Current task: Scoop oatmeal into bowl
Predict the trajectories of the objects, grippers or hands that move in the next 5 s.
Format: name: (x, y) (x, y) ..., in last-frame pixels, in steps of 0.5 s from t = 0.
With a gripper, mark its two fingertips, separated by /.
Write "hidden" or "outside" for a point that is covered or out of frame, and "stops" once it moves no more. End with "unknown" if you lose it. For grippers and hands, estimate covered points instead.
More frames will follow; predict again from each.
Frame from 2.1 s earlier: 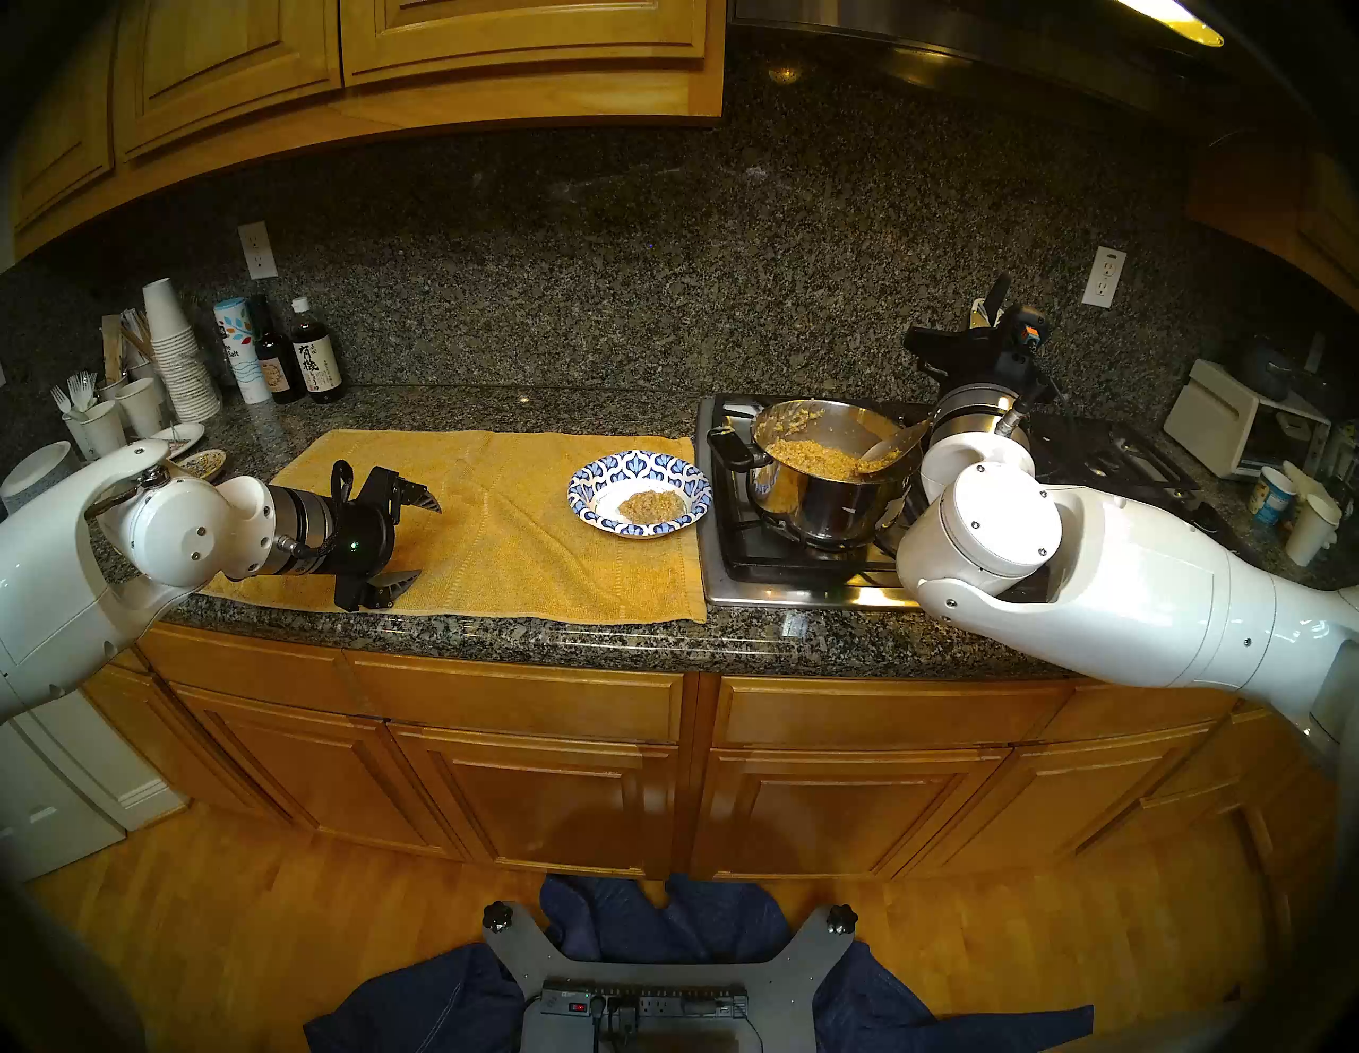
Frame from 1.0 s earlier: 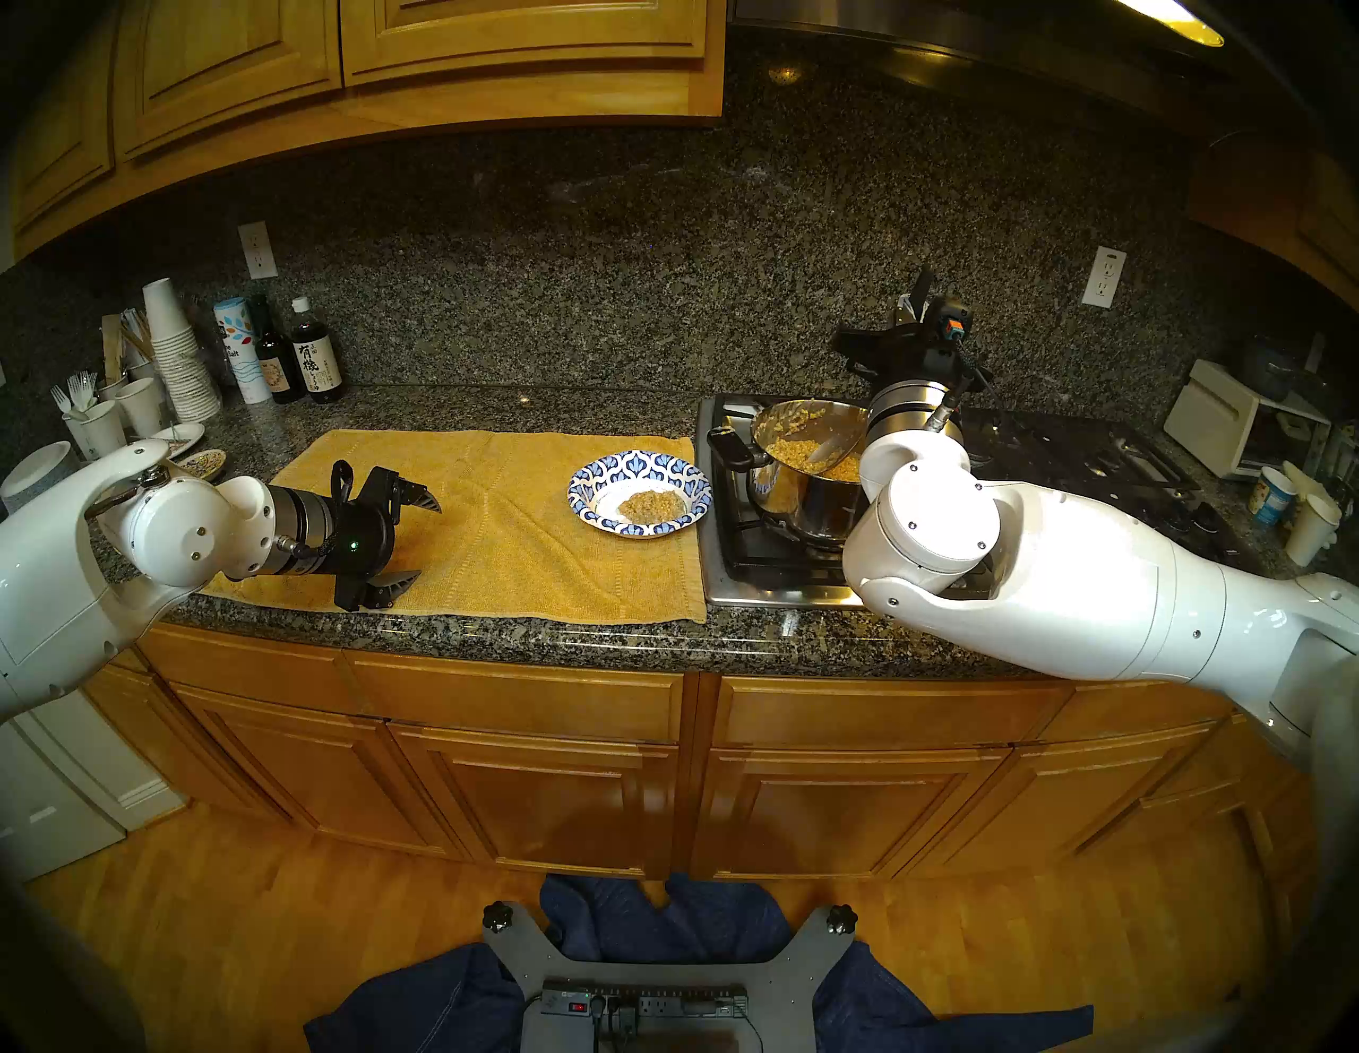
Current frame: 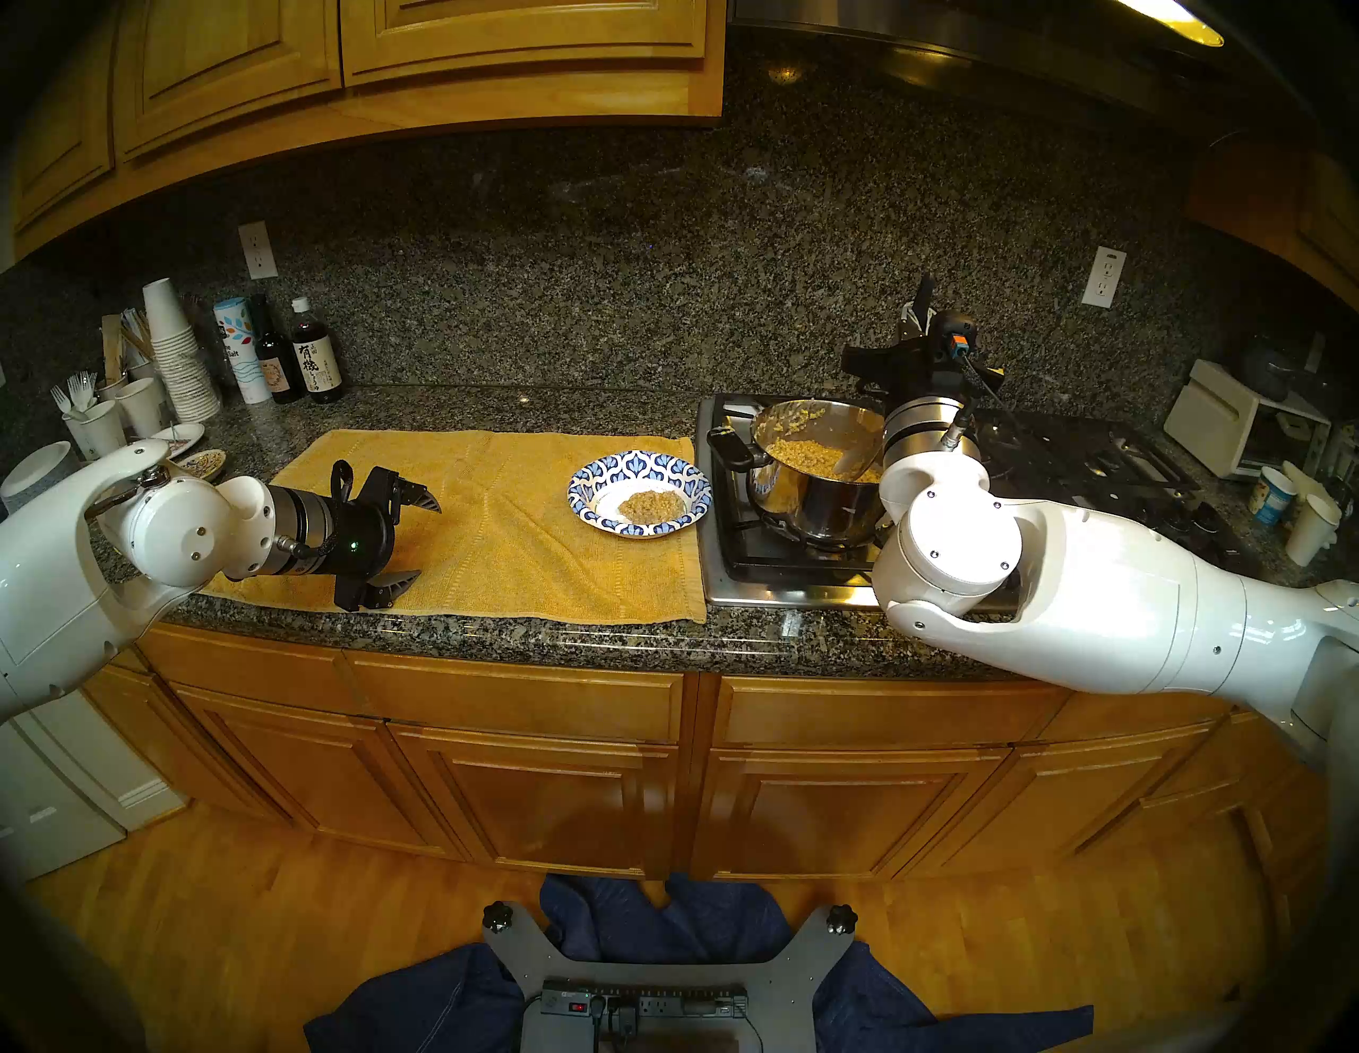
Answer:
metal serving spoon with black handle: (892, 391) (872, 393) (853, 396) (846, 398) (859, 402) (871, 407) (881, 412) (890, 415) (896, 407) (902, 395) (883, 385)
robot's right gripper: (920, 327)/(917, 327) (883, 332)/(880, 332) (860, 340)/(858, 339) (884, 348)/(882, 347) (909, 345)/(908, 343) (913, 363)/(912, 362) (931, 366)/(929, 364) (961, 373)/(960, 371) (975, 387)/(974, 385) (982, 369)/(981, 367) (989, 331)/(988, 329)

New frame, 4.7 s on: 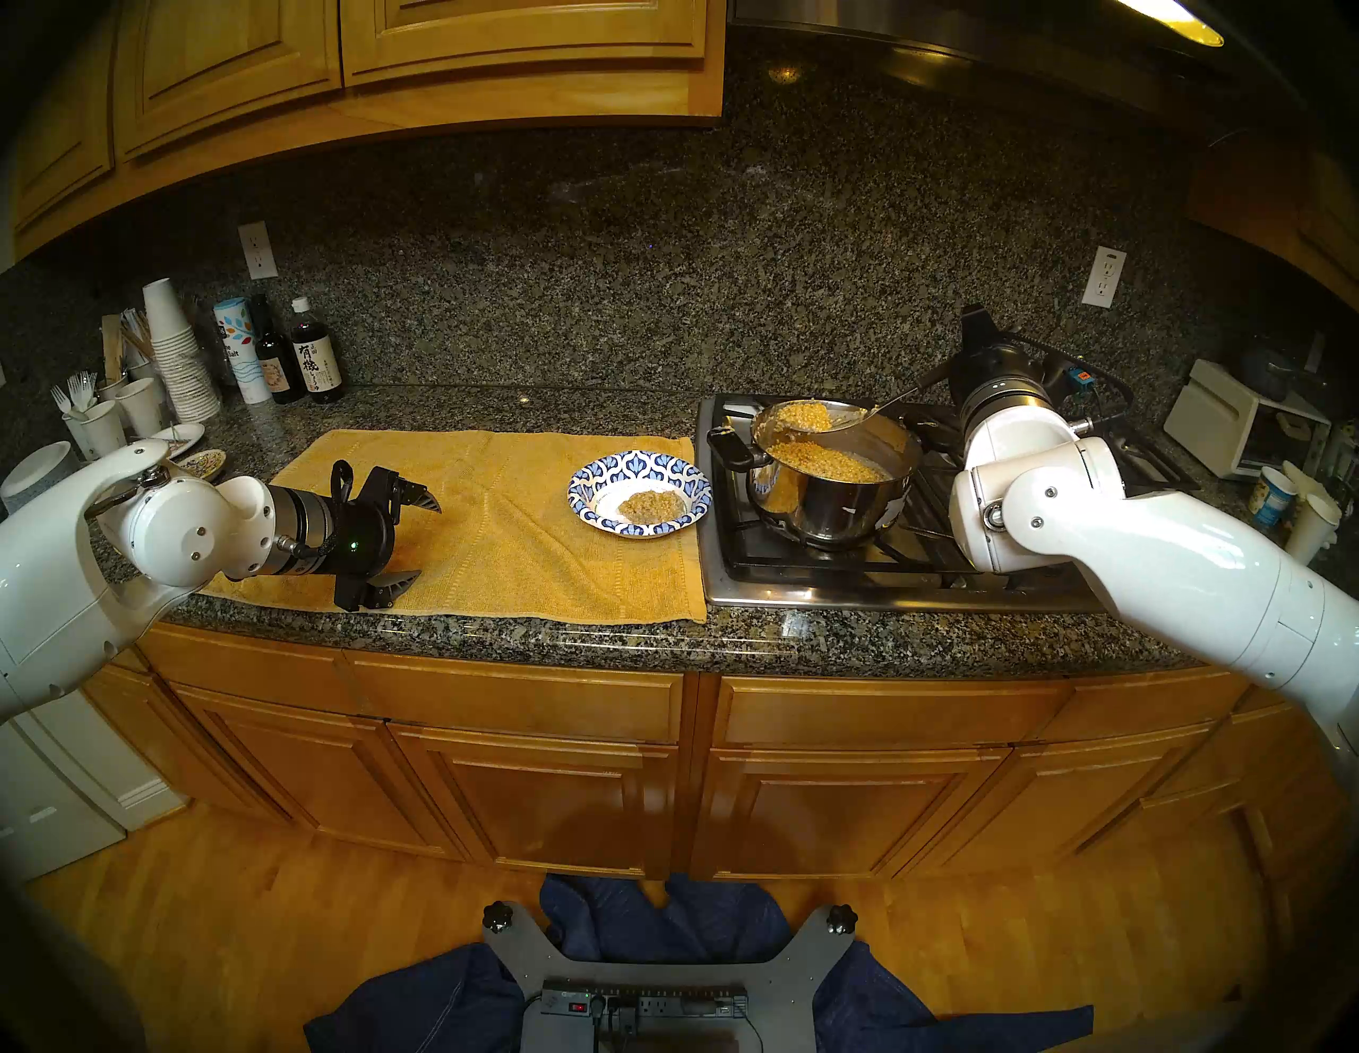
metal serving spoon with black handle: (905, 391) (869, 381) (834, 372) (798, 363) (742, 384) (707, 405) (687, 424) (669, 423) (653, 425) (643, 424) (633, 427)
robot's right gripper: (986, 351)/(986, 349) (988, 327)/(987, 324) (958, 310)/(957, 308) (873, 308)/(873, 306) (805, 322)/(803, 320) (757, 337)/(755, 335) (719, 348)/(717, 347) (690, 323)/(687, 323) (663, 364)/(661, 364) (665, 329)/(663, 330) (628, 370)/(626, 371)

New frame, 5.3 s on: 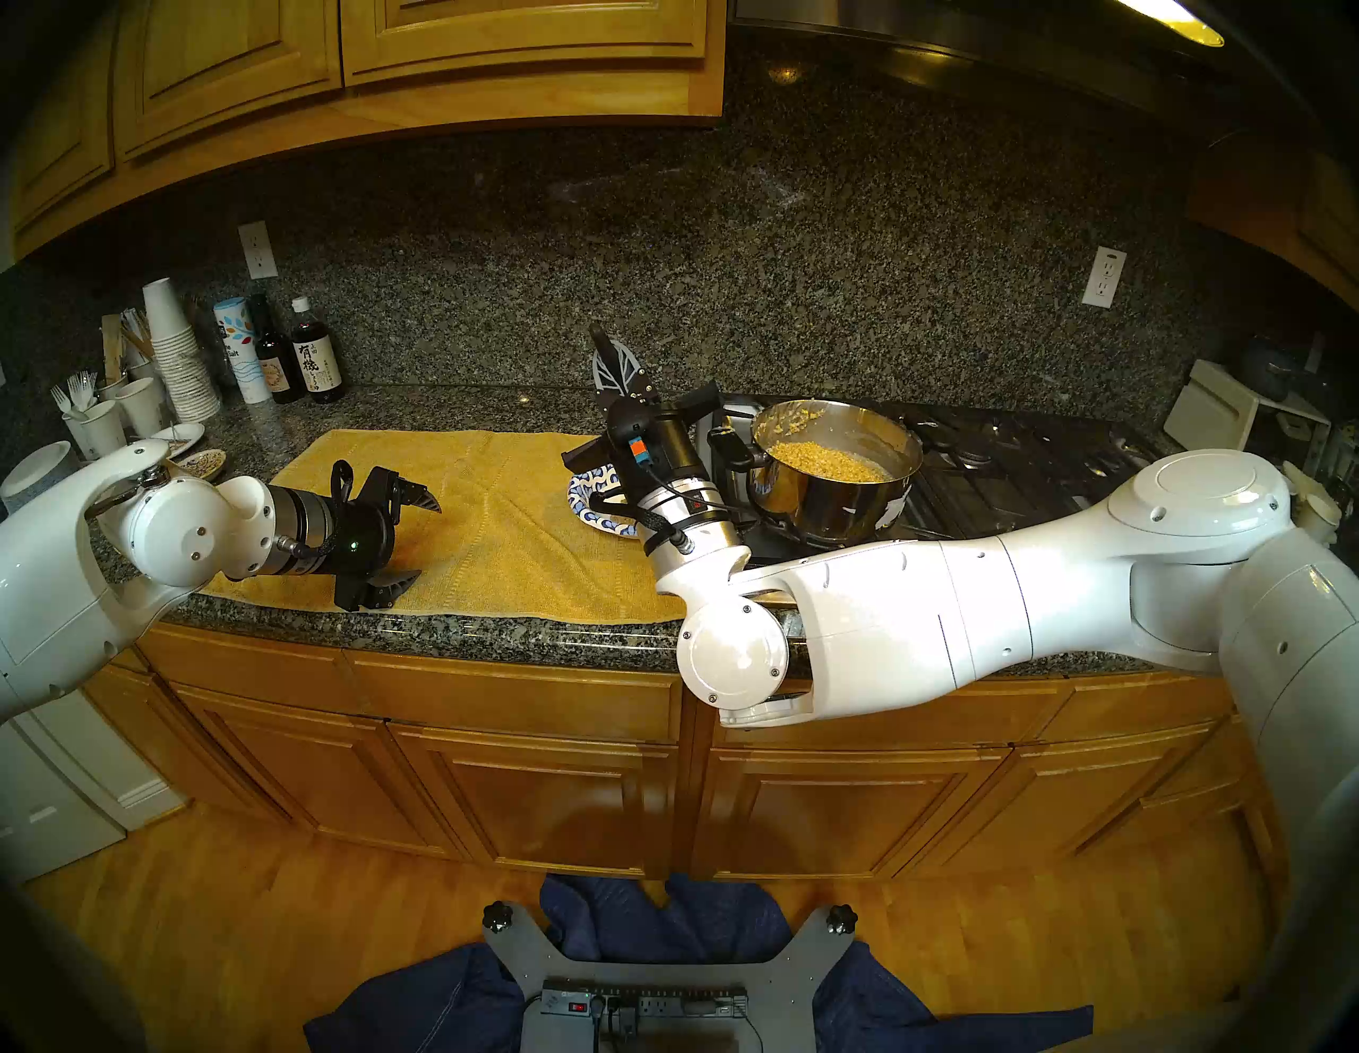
metal serving spoon with black handle: (626, 433) (615, 428) (602, 429) (596, 441) (625, 422) (648, 418) (667, 396) (698, 349) (738, 311) (819, 312) (892, 337)
robot's right gripper: (619, 374)/(617, 376) (615, 345)/(613, 346) (579, 379)/(577, 380) (575, 397)/(573, 398) (627, 352)/(625, 353) (656, 358)/(654, 358) (680, 331)/(678, 331) (714, 273)/(712, 273) (780, 231)/(777, 231) (863, 234)/(861, 234) (938, 263)/(936, 263)

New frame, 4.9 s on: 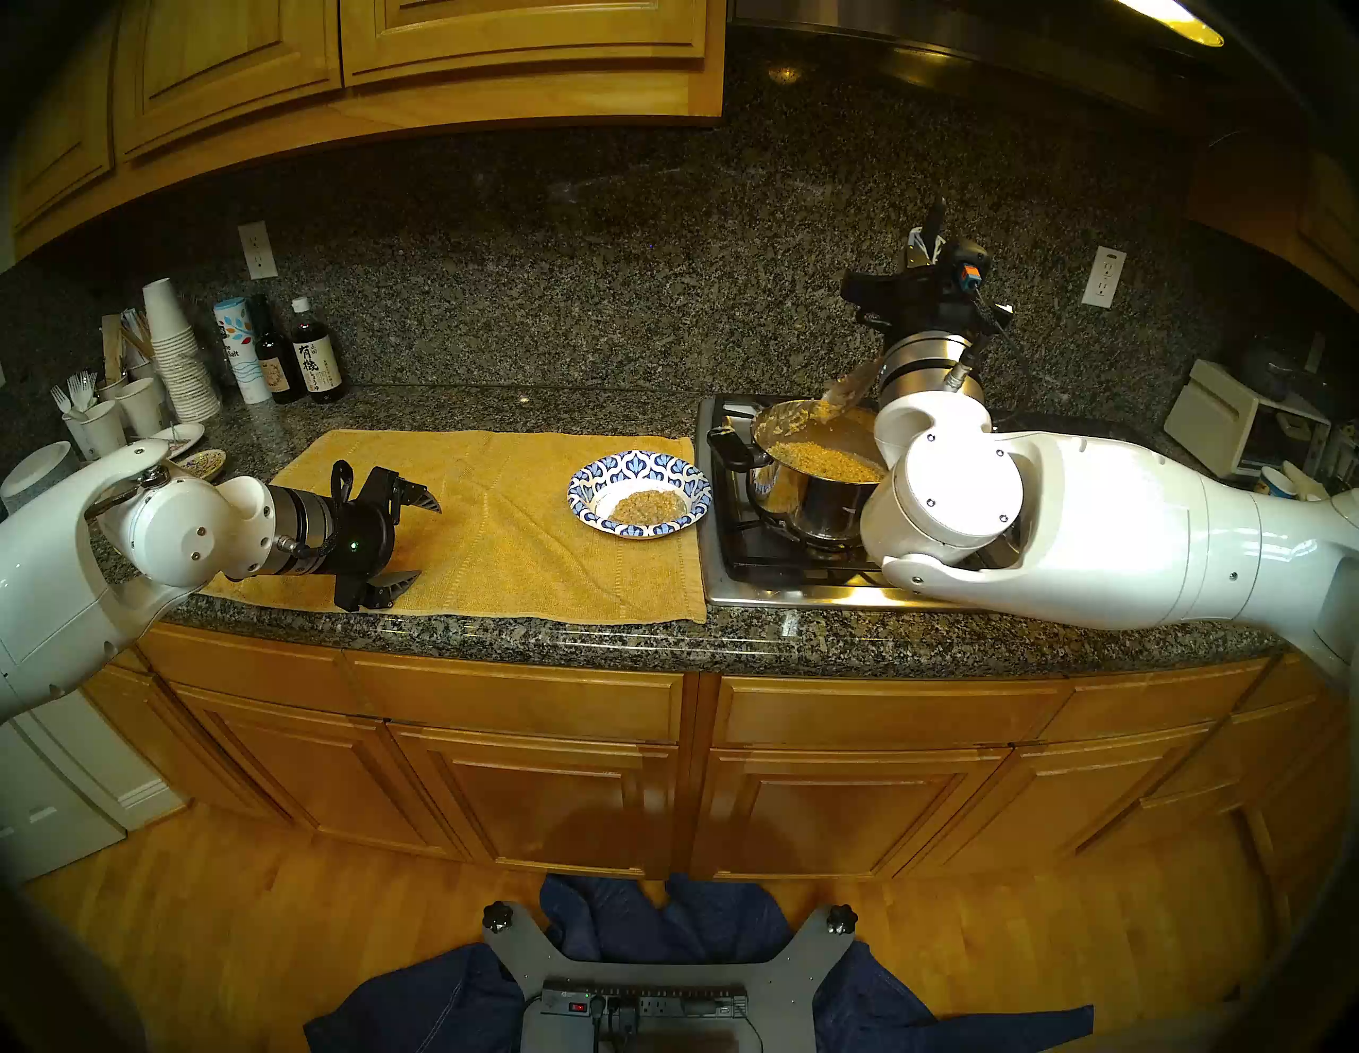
metal serving spoon with black handle: (883, 329) (900, 358) (877, 372) (852, 384) (840, 390) (854, 391) (869, 401) (849, 408) (854, 410) (877, 428) (896, 435)
robot's right gripper: (929, 255)/(927, 254) (942, 292)/(940, 292) (889, 306)/(887, 306) (864, 329)/(862, 329) (860, 339)/(858, 339) (886, 338)/(884, 338) (907, 348)/(905, 347) (890, 361)/(888, 360) (895, 367)/(893, 366) (924, 393)/(922, 391) (948, 405)/(947, 404)

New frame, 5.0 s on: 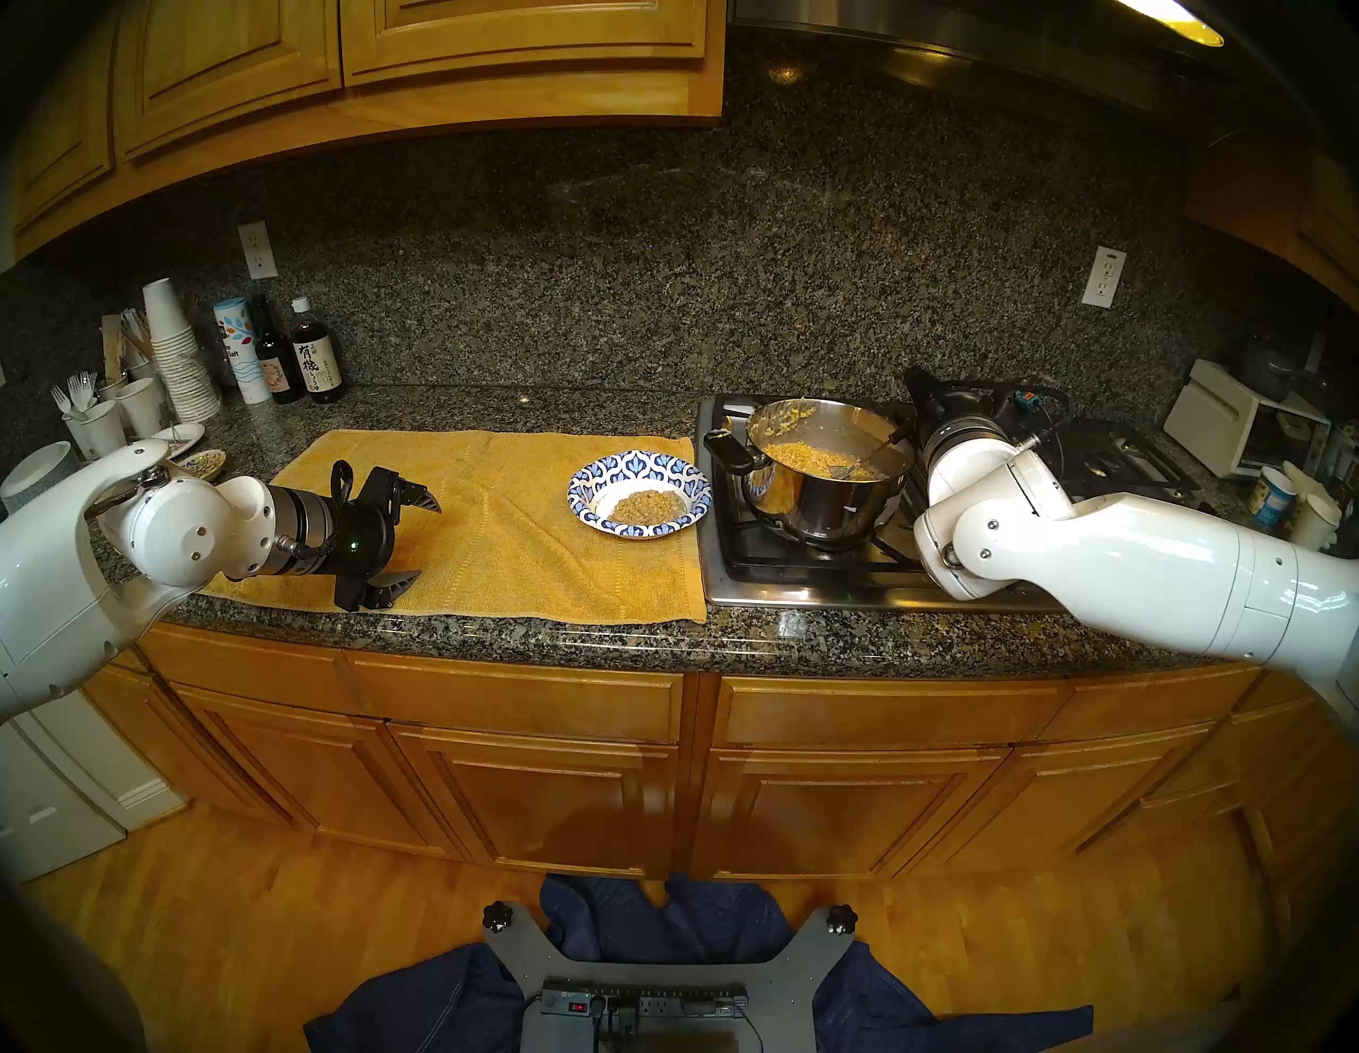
metal serving spoon with black handle: (896, 435) (905, 433) (903, 435) (911, 432) (918, 427) (916, 415) (907, 403) (920, 400) (889, 403) stops
robot's right gripper: (948, 405)/(947, 404) (957, 409)/(956, 407) (965, 413)/(964, 412) (975, 409)/(974, 407) (983, 398)/(983, 397) (979, 384)/(979, 382) (982, 367)/(982, 365) (996, 369)/(995, 367) (961, 372)/(960, 370) (933, 365)/(933, 363) (951, 362)/(951, 360)

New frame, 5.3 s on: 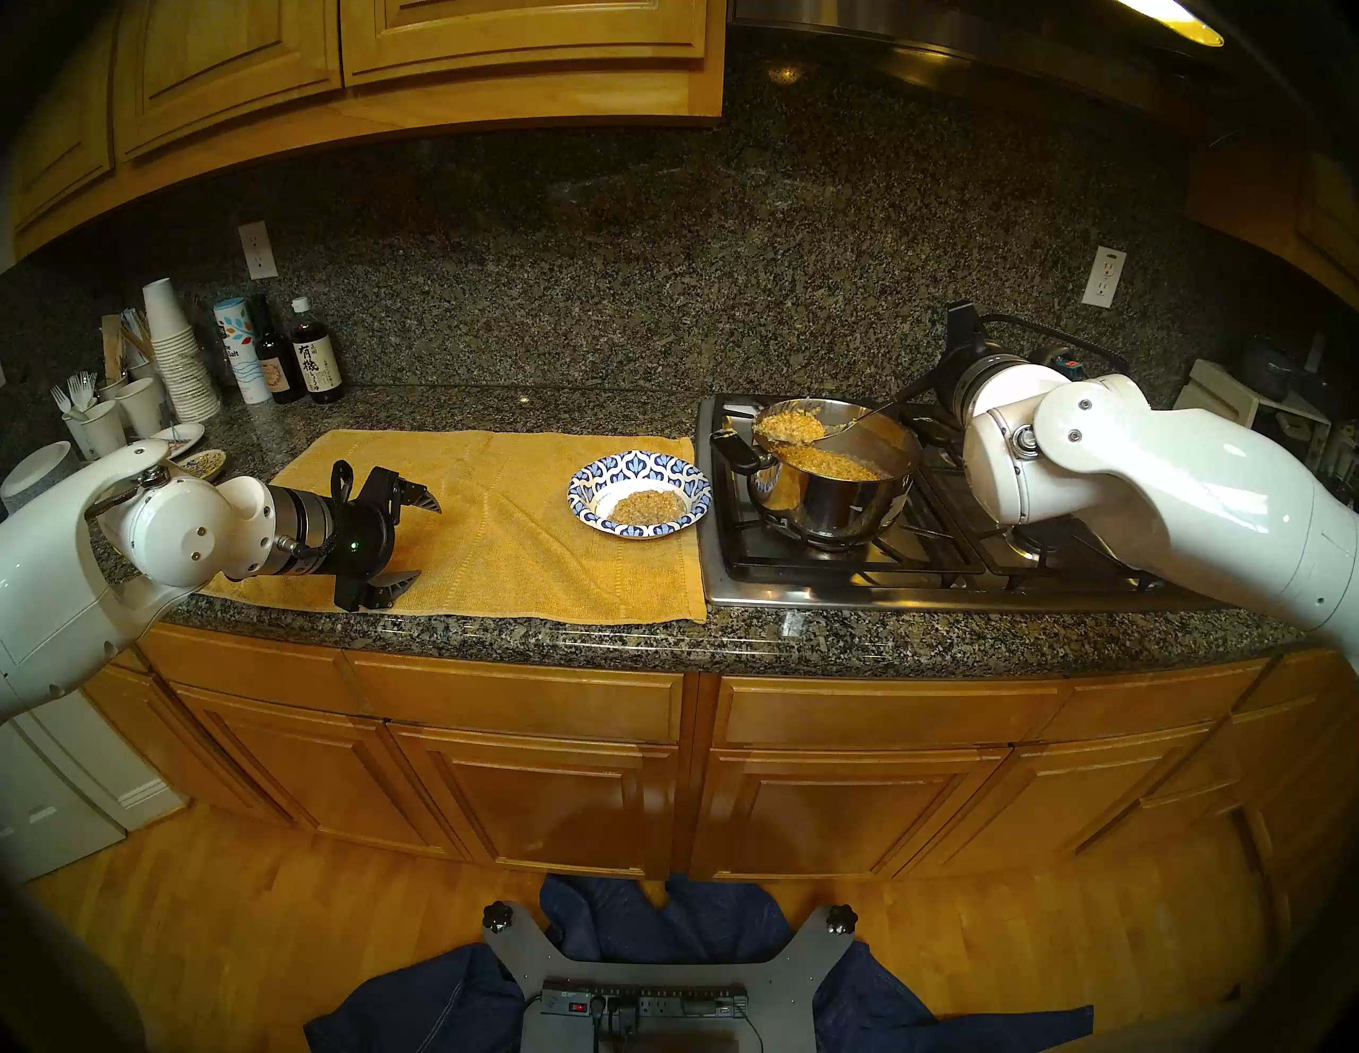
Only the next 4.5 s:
metal serving spoon with black handle: (892, 399) (899, 389) (878, 371) (823, 364) (770, 395) (723, 420) (691, 410) (672, 397) stops
robot's right gripper: (964, 364)/(964, 362) (977, 358)/(976, 355) (960, 337)/(960, 334) (899, 325)/(898, 323) (835, 354)/(835, 352) (774, 382)/(773, 380) (730, 350)/(729, 349) (715, 327)/(713, 326) (693, 315)/(691, 315) (690, 319)/(688, 318)

